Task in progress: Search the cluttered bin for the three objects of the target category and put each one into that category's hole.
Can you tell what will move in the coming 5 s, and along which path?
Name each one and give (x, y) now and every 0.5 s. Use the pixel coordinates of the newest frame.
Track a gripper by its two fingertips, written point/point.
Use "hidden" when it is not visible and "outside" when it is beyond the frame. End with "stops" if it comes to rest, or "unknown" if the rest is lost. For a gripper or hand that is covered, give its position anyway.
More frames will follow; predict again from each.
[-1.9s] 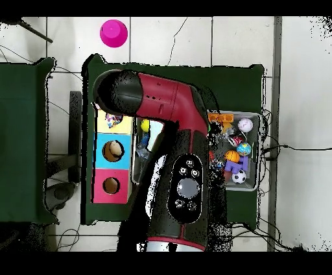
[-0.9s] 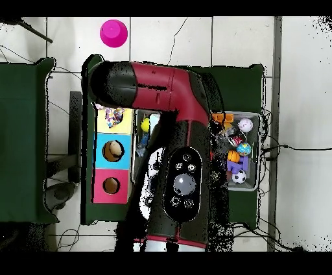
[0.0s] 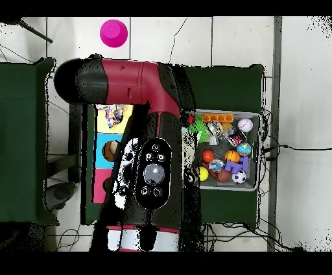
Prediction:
gripper: (127, 69)/(127, 69) (125, 74)/(125, 74) (124, 76)/(124, 76) (123, 78)/(123, 78) (121, 85)/(121, 85) (120, 96)/(120, 96) (120, 103)/(120, 103) (112, 108)/(112, 108) (103, 113)/(103, 113) (108, 117)/(108, 117) (110, 114)/(110, 114)

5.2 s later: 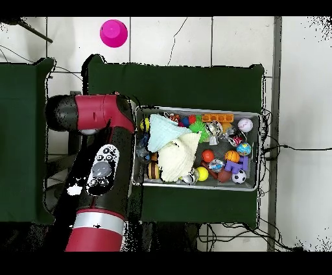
gripper: (111, 113)/(111, 113) (114, 113)/(114, 113) (114, 113)/(114, 113) (120, 107)/(120, 107) (121, 107)/(121, 107) (120, 109)/(120, 109) (115, 119)/(115, 119) (111, 113)/(111, 113) (109, 110)/(109, 110) (108, 98)/(108, 98) (109, 82)/(109, 82)

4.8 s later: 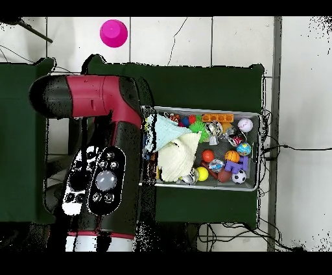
gripper: (109, 84)/(109, 84) (111, 82)/(111, 82) (119, 85)/(119, 85) (127, 85)/(127, 85) (129, 85)/(129, 85) (126, 84)/(126, 84) (124, 88)/(124, 88) (124, 93)/(124, 93) (124, 97)/(124, 97) (120, 99)/(120, 99) (113, 98)/(113, 98)

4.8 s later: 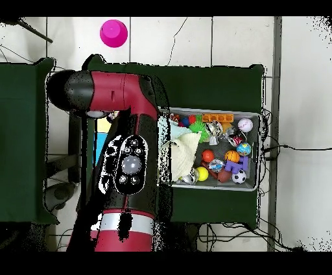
gripper: (114, 98)/(114, 98) (110, 99)/(110, 99) (110, 100)/(110, 100) (111, 101)/(111, 101) (115, 107)/(115, 107) (116, 106)/(116, 106) (119, 108)/(119, 108) (121, 108)/(121, 108) (120, 107)/(120, 107) stops

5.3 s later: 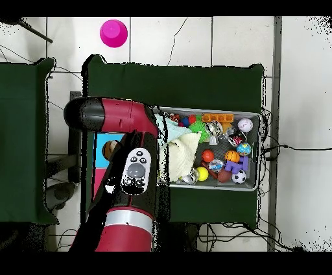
gripper: (118, 106)/(118, 106) (119, 114)/(119, 114) (119, 119)/(119, 119) (121, 118)/(121, 118) (121, 112)/(121, 112) (121, 111)/(121, 111) (114, 123)/(114, 123) (106, 132)/(106, 132) (117, 110)/(117, 110) (147, 62)/(147, 62) (159, 39)/(167, 38)

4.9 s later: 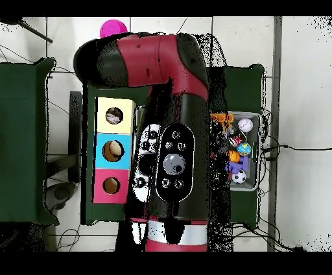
gripper: (156, 40)/(156, 40) (165, 41)/(178, 39) (169, 49)/(182, 47) (163, 64)/(175, 62) (161, 91)/(173, 90) (168, 114)/(180, 113) (170, 116)/(181, 114) (165, 115)/(175, 113) (159, 124)/(168, 122) (159, 125)/(169, 123) (165, 126)/(165, 126)

